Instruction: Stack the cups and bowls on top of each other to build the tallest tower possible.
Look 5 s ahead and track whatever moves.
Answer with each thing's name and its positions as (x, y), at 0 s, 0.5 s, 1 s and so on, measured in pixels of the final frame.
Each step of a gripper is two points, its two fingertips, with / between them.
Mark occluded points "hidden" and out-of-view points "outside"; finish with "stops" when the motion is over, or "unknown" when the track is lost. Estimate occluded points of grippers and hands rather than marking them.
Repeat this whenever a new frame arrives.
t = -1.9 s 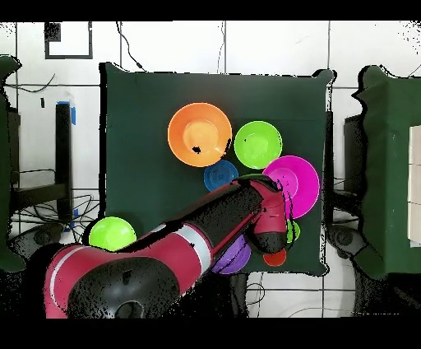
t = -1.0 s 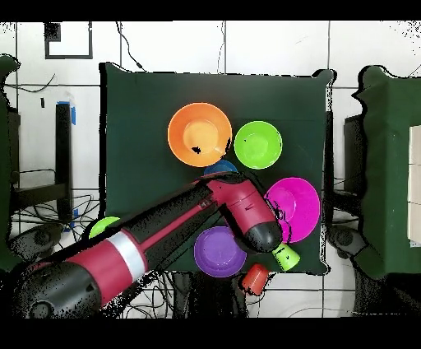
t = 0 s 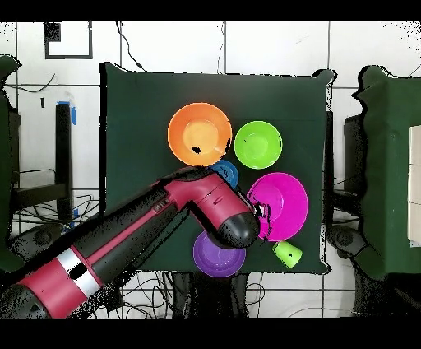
magenta bowl: (277, 207) (280, 207) (281, 207) (280, 200) (278, 195) (276, 183) (272, 174) (269, 171) (263, 171) stops
robot gripper: (266, 210)/(259, 207) (267, 207)/(261, 205) (269, 204)/(262, 201) (268, 198)/(262, 194) (268, 188)/(262, 184) (267, 176)/(261, 172) (263, 166)/(257, 163) (259, 163)/(253, 159) (252, 162)/(246, 158) stops

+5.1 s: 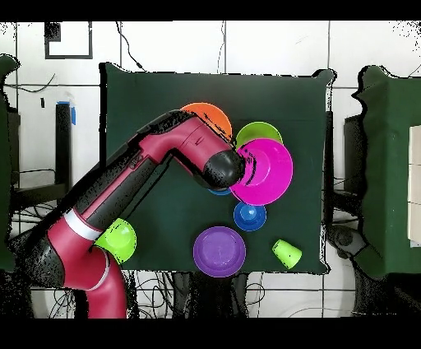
magenta bowl: (261, 172) (253, 178) (253, 173) (253, 171) (251, 175) (252, 169) (252, 163) (251, 151) (252, 143) (253, 138) (250, 130)
green bowl: (259, 146) (271, 156) (268, 159) (272, 158) (278, 150) (280, 148) (280, 148) (280, 148) (280, 148) (279, 150) (278, 154)
robot gripper: (249, 163)/(243, 159) (240, 168)/(234, 164) (239, 167)/(233, 163) (240, 165)/(234, 161) (241, 162)/(235, 158) (241, 156)/(236, 152) (240, 151)/(234, 147) (237, 143)/(231, 139) (238, 138)/(232, 134) (239, 136)/(233, 132) (236, 130)/(229, 128)

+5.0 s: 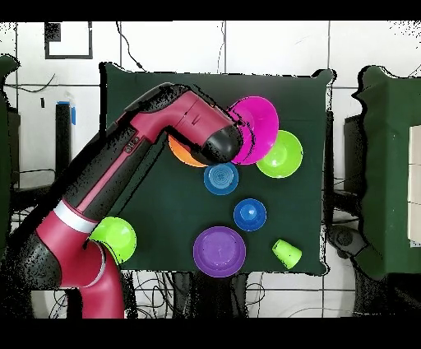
magenta bowl: (250, 130) (248, 125) (247, 122) (247, 121) (247, 122) (249, 124) (253, 126) (253, 128) (241, 153) (243, 169) (251, 173)
robot gripper: (236, 130)/(229, 128) (233, 126)/(226, 124) (232, 124)/(226, 122) (232, 123)/(226, 121) (232, 124)/(226, 122) (234, 126)/(228, 124) (238, 128)/(232, 126) (241, 130)/(234, 128) (235, 142)/(229, 139) (235, 159)/(228, 156) (240, 165)/(234, 162)

